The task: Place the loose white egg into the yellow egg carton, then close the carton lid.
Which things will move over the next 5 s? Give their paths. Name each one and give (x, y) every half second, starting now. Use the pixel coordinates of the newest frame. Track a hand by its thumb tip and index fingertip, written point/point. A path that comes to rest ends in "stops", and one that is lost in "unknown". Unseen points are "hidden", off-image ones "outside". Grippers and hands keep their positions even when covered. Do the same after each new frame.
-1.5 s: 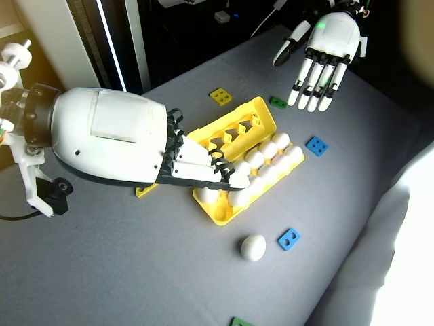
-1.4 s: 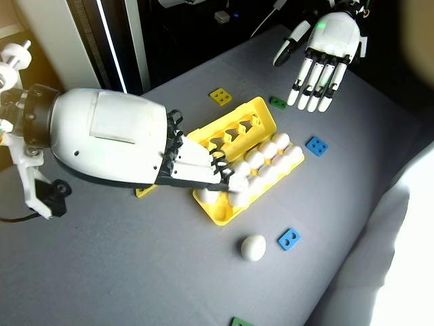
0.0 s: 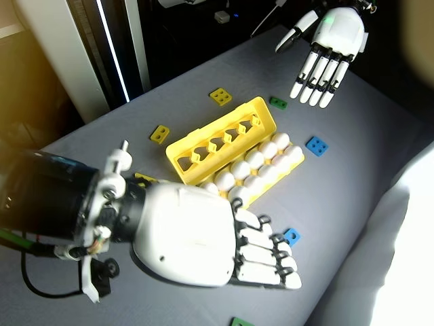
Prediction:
left robot hand: (227, 221)/(270, 234) (242, 228)/(281, 242) (256, 235)/(292, 250) (258, 243)/(295, 260) (258, 242)/(297, 261) (256, 240)/(293, 259) (252, 238)/(283, 255) (248, 240)/(274, 255) (245, 242)/(271, 256) (245, 240)/(269, 253) (244, 240)/(265, 253)
right robot hand: (277, 51)/(292, 96) (275, 43)/(288, 91) (273, 36)/(284, 86) (266, 40)/(274, 88) (261, 47)/(269, 93) (258, 52)/(265, 97) stops

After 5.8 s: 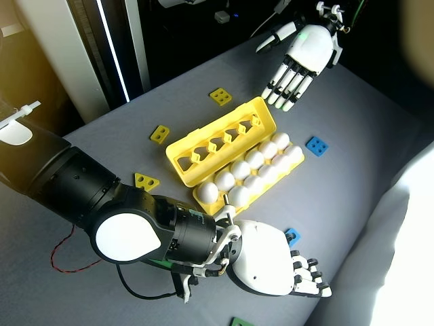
left robot hand: (244, 240)/(264, 252) (244, 240)/(264, 252) (251, 240)/(272, 251) (250, 244)/(271, 255) (236, 235)/(258, 246) (223, 214)/(245, 224) (219, 209)/(239, 220) (215, 206)/(235, 217) (213, 206)/(233, 217) (212, 206)/(233, 217) (215, 198)/(243, 217)

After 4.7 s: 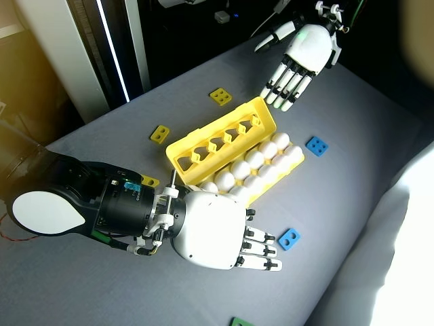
yellow egg carton: (235, 160) (235, 160) (235, 160) (235, 160) (235, 160) (235, 160) (235, 159) (235, 159) (243, 163) (249, 171) (251, 175)
left robot hand: (212, 206)/(233, 217) (216, 194)/(250, 217) (219, 191)/(272, 219) (197, 182)/(267, 211) (183, 156)/(238, 178) (148, 145)/(202, 181) (131, 147)/(197, 193) (132, 148)/(197, 193) (131, 147)/(196, 192) (132, 145)/(197, 188) (134, 142)/(199, 185)
right robot hand: (255, 51)/(262, 97) (255, 51)/(262, 97) (255, 51)/(262, 97) (251, 49)/(257, 96) (244, 50)/(249, 97) (241, 56)/(245, 101) (235, 59)/(239, 104) (234, 61)/(238, 106) (233, 61)/(239, 108) (243, 70)/(250, 118) (246, 74)/(255, 123)

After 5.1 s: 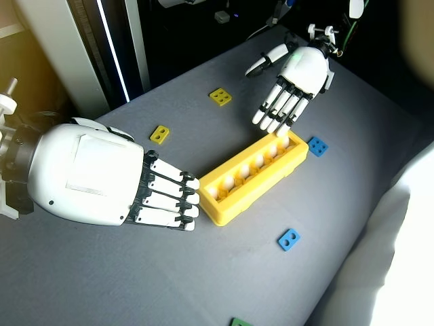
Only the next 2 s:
right robot hand: (245, 75)/(254, 123) (269, 47)/(284, 93) (275, 14)/(287, 60) (267, 18)/(276, 62) (265, 24)/(274, 69)

